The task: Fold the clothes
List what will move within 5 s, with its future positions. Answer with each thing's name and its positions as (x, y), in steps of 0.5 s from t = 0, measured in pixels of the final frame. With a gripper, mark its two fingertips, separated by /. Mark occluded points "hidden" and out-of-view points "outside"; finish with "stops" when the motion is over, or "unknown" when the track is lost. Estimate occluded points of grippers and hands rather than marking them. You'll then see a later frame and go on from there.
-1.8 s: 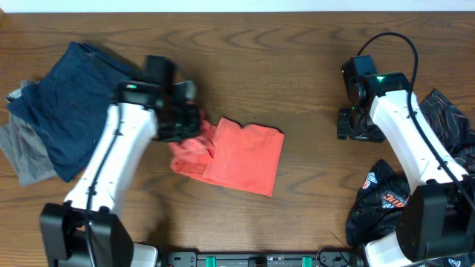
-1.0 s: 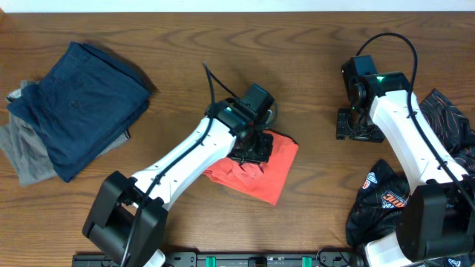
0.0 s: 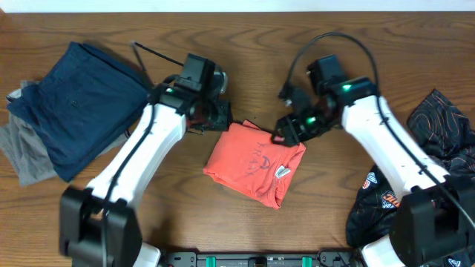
red t-shirt: (255, 163) (252, 168) (263, 159) (261, 162) (258, 164) (268, 167) (273, 166) (274, 167) (237, 132) (145, 83) (89, 82)
robot's left gripper: (220, 122)/(233, 123) (220, 159)/(233, 160) (217, 175)/(231, 174) (221, 123)/(240, 125) (216, 157)/(233, 158) (219, 171)/(237, 170) (226, 137)/(250, 142) (257, 147)/(272, 154) (239, 123)/(241, 124) (114, 65)/(116, 65) (37, 93)/(51, 85)
robot's right gripper: (269, 142)/(284, 136) (267, 185)/(282, 180) (292, 140)/(312, 136) (293, 132)/(312, 129) (284, 171)/(301, 169) (294, 133)/(316, 132) (308, 135)/(338, 133) (321, 135)/(353, 134) stops

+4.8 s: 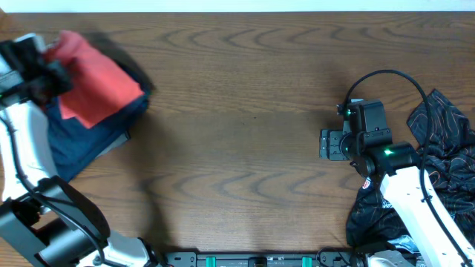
red t-shirt: (91, 80) (87, 85) (84, 90) (75, 96) (69, 98) (65, 98) stops
robot's left gripper: (55, 75)/(57, 75) (16, 102)/(42, 80) (33, 60)/(66, 45) (44, 106)/(66, 85) (34, 69)/(58, 52) (150, 92)/(183, 87) (148, 149)/(186, 147) (129, 161)/(172, 164) (124, 182)/(168, 187) (126, 188)/(169, 192) (126, 188)/(170, 192)
robot's right gripper: (322, 138)/(353, 138) (322, 138)/(353, 138) (322, 140)/(354, 140) (323, 144)/(354, 144) (319, 139)/(356, 138) (329, 124)/(363, 129) (337, 165)/(371, 177) (357, 147)/(397, 152) (356, 165)/(396, 170) (356, 174)/(398, 178) (349, 149)/(393, 142)

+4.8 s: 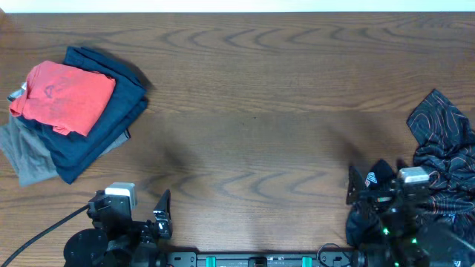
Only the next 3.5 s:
robot's left gripper: (126, 188)/(169, 192) (126, 188)/(170, 192) (126, 188)/(170, 192) (126, 188)/(170, 192) (131, 173)/(172, 176) (135, 151)/(174, 151) stops
robot's right gripper: (353, 163)/(396, 159) (339, 151)/(379, 144) stops

